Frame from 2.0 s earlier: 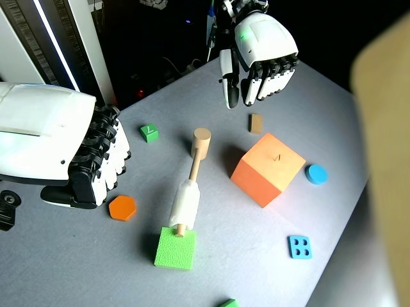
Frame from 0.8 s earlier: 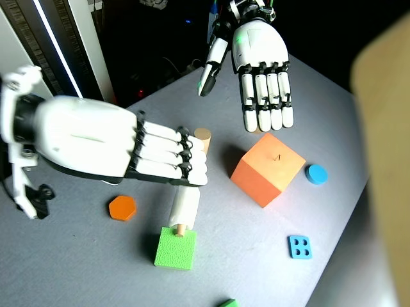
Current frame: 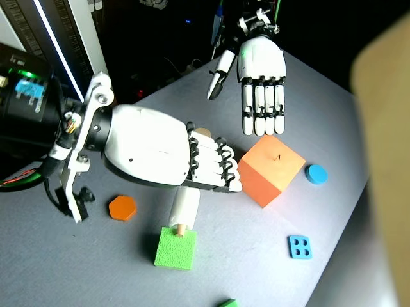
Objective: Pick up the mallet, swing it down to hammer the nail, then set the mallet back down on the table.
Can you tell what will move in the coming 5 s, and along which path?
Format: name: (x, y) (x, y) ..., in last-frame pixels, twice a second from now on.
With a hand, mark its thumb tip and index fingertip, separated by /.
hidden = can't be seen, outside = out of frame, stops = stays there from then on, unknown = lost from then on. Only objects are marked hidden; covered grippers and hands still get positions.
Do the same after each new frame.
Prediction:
left robot hand: (191, 144)/(233, 154) (186, 166)/(229, 189) (189, 169)/(232, 192) (192, 173)/(234, 195) (187, 176)/(231, 199) (183, 179)/(230, 203) (181, 182)/(219, 197) (183, 181)/(207, 191) (183, 179)/(222, 194) (183, 178)/(230, 196) (183, 177)/(231, 195)
right robot hand: (211, 98)/(248, 134) (215, 106)/(254, 141) (217, 108)/(256, 142) (219, 109)/(259, 144) (219, 110)/(259, 144) (219, 111)/(259, 145) stops

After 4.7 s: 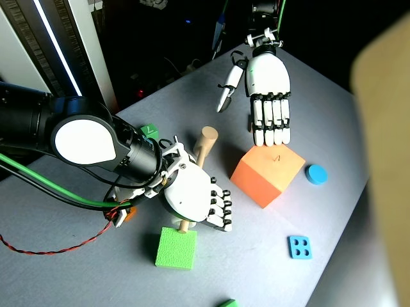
wooden mallet with white grip: (195, 182) (195, 181) (194, 181) (193, 181) (193, 181) (193, 181) (193, 181) (192, 181) (186, 179) (180, 178) (178, 177)
left robot hand: (183, 178)/(229, 196) (184, 176)/(232, 195) (185, 174)/(234, 193) (186, 173)/(235, 190) (187, 172)/(236, 186) (187, 170)/(235, 186) (184, 174)/(234, 189) (182, 177)/(230, 192) (178, 175)/(214, 187) (175, 172)/(199, 183) (175, 170)/(192, 179)
right robot hand: (219, 111)/(259, 145) (224, 113)/(259, 145) (229, 114)/(259, 146) (229, 115)/(259, 146) (226, 114)/(259, 146) (225, 114)/(259, 146) stops

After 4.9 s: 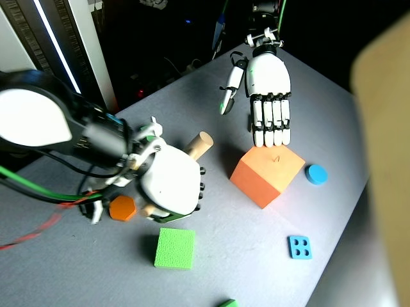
wooden mallet with white grip: (176, 177) (188, 178) (200, 180) (210, 186) (218, 184) (235, 178) (250, 178) (259, 179) (239, 187) (208, 194) (200, 189)
left robot hand: (172, 170)/(187, 179) (188, 169)/(209, 180) (205, 169)/(232, 182) (221, 176)/(258, 194) (224, 177)/(253, 199) (239, 172)/(266, 195) (253, 171)/(280, 193) (260, 172)/(287, 192) (240, 181)/(264, 202) (211, 187)/(239, 210) (201, 182)/(227, 202)

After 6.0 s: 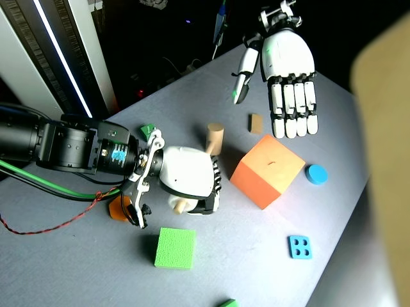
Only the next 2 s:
wooden mallet with white grip: (197, 173) (195, 178) (193, 184) stops
left robot hand: (191, 166)/(211, 177) (192, 167)/(220, 181) (193, 167)/(229, 184) (189, 159)/(231, 173) (128, 157)/(171, 170)
right robot hand: (236, 103)/(279, 137) (231, 101)/(273, 136) (225, 98)/(267, 135) (224, 98)/(264, 131) (228, 99)/(264, 118)

